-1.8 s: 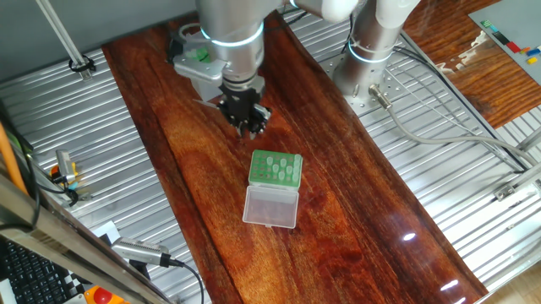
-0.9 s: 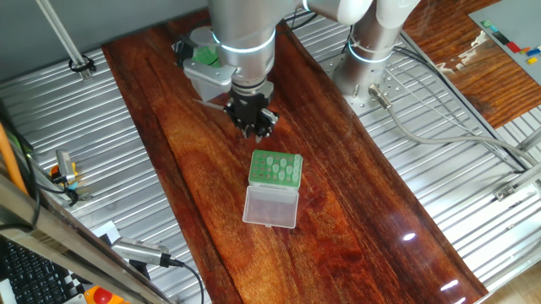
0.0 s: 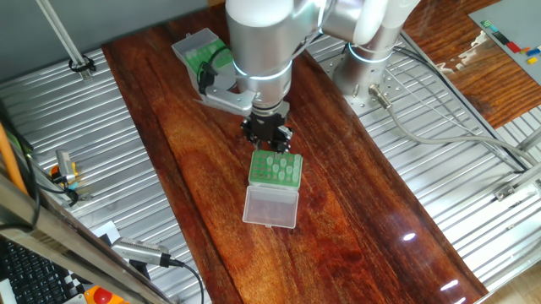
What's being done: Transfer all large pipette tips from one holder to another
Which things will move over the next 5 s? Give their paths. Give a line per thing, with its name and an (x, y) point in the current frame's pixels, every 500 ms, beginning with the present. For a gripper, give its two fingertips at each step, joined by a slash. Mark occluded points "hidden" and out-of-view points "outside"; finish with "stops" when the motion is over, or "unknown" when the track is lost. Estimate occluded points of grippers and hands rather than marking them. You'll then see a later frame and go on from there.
clear large pipette tip: (270, 171) (270, 171) (270, 171) (270, 171) (270, 171) (269, 169) (269, 167) (269, 157) (268, 146) (268, 138) (267, 138)
gripper: (276, 154)/(262, 148) (274, 157)/(265, 153) (275, 158)/(268, 155) (275, 160)/(268, 157) (274, 161)/(268, 158) (272, 160)/(269, 159) (272, 156)/(269, 154) (272, 143)/(269, 142) (269, 129)/(265, 128) (269, 122)/(265, 121) (269, 123)/(265, 121)

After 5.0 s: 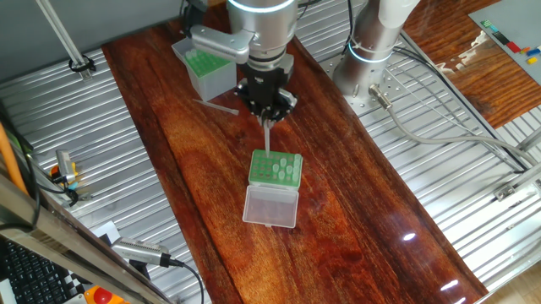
clear large pipette tip: (267, 138) (265, 139) (251, 117) (239, 87) (233, 78) (218, 53) (212, 48) (209, 41) (202, 31) stops
gripper: (269, 123)/(265, 121) (268, 123)/(265, 121) (251, 98)/(247, 96) (239, 70)/(236, 70) (235, 64)/(232, 63) (216, 33)/(213, 32) (212, 32)/(209, 30) (205, 19)/(202, 18) (195, 8)/(192, 7) (201, 13)/(198, 12) (202, 17)/(199, 15)

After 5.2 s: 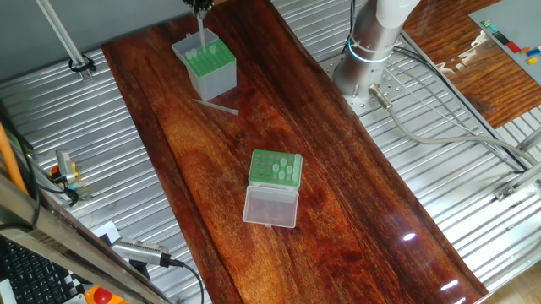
clear large pipette tip: (201, 33) (202, 33) (203, 33) (204, 34) (203, 37) (202, 41) (211, 136) (213, 145) stops
gripper: (201, 18)/(198, 17) (203, 19)/(200, 18) (204, 18)/(201, 17) (203, 19)/(200, 18) (202, 19)/(199, 18) (202, 21)/(195, 19) (206, 21)/(192, 17) (200, 21)/(186, 17) (199, 28)/(186, 24) stops

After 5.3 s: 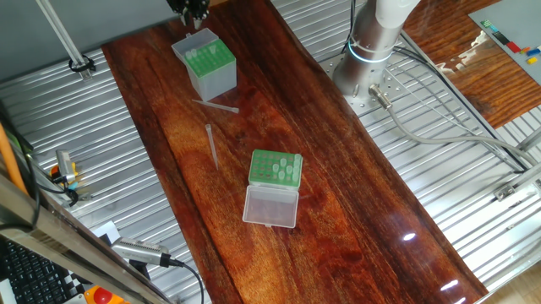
gripper: (196, 27)/(189, 25) (210, 60)/(204, 57) (217, 73)/(211, 70) (222, 77)/(215, 75) (243, 113)/(229, 110) (243, 121)/(236, 118) (261, 149)/(248, 145) (267, 159)/(253, 153) stops

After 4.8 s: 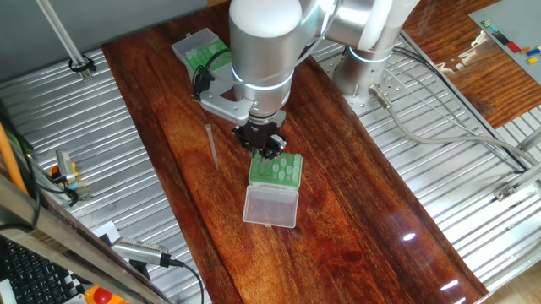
gripper: (267, 160)/(252, 153) (257, 149)/(249, 145) (256, 137)/(241, 132) (257, 136)/(242, 131) (271, 148)/(256, 142) (273, 150)/(263, 145) (275, 151)/(268, 148) (284, 161)/(277, 158) stops

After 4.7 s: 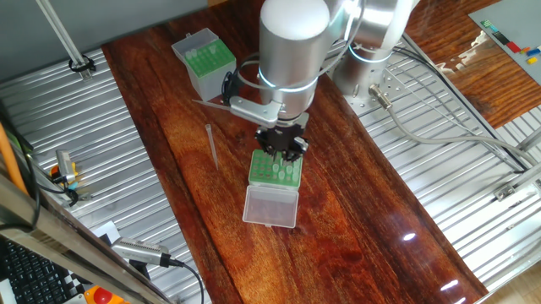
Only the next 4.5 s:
clear large pipette tip: (276, 178) (276, 178) (276, 178) (276, 178) (276, 178) (276, 176) (277, 171) (278, 167) (283, 155) (289, 142)
gripper: (284, 162)/(277, 159) (282, 162)/(275, 159) (280, 165)/(272, 162) (280, 166)/(272, 163) (281, 166)/(273, 164) (281, 168)/(273, 165) (280, 166)/(275, 164) (280, 158)/(277, 157) (291, 137)/(288, 136) (292, 125)/(289, 124)

